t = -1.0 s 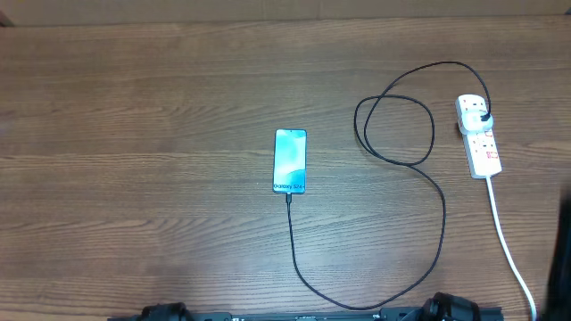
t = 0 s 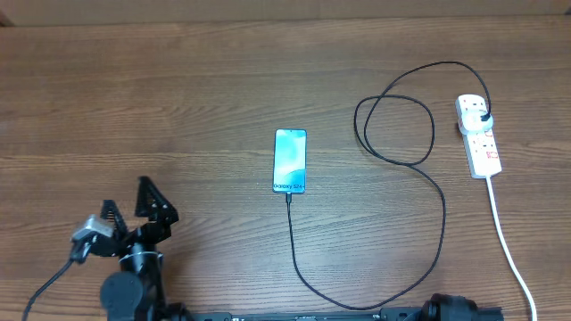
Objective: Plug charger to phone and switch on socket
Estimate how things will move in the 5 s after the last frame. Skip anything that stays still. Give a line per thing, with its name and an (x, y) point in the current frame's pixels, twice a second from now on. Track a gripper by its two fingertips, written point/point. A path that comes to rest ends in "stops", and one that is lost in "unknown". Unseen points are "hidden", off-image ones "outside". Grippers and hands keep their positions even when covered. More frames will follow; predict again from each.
robot's left gripper: (109, 202)/(143, 179) (122, 203)/(154, 180) (125, 204)/(157, 181) (132, 199)/(170, 182) (133, 199)/(170, 182) (133, 199)/(170, 182) (133, 199)/(171, 182) (133, 199)/(171, 182) (138, 193)/(184, 186) stops
robot's right gripper: outside outside outside outside outside outside (419, 209)/(468, 186) (410, 181)/(449, 179) (433, 173)/(472, 183) (418, 200)/(456, 216) (431, 182)/(469, 198)

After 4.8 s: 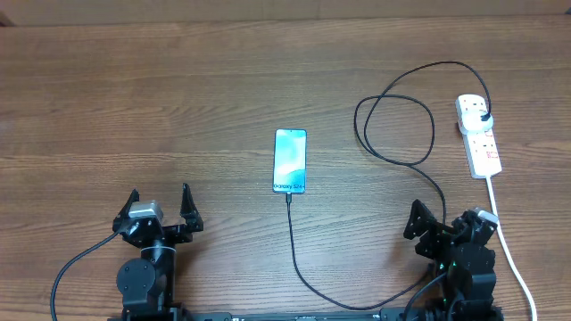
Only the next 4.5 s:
robot's right gripper: (418, 203)/(456, 219) (450, 168)/(487, 184) (438, 172)/(477, 184) (433, 174)/(477, 182) (433, 174)/(477, 182) (429, 175)/(477, 180) stops

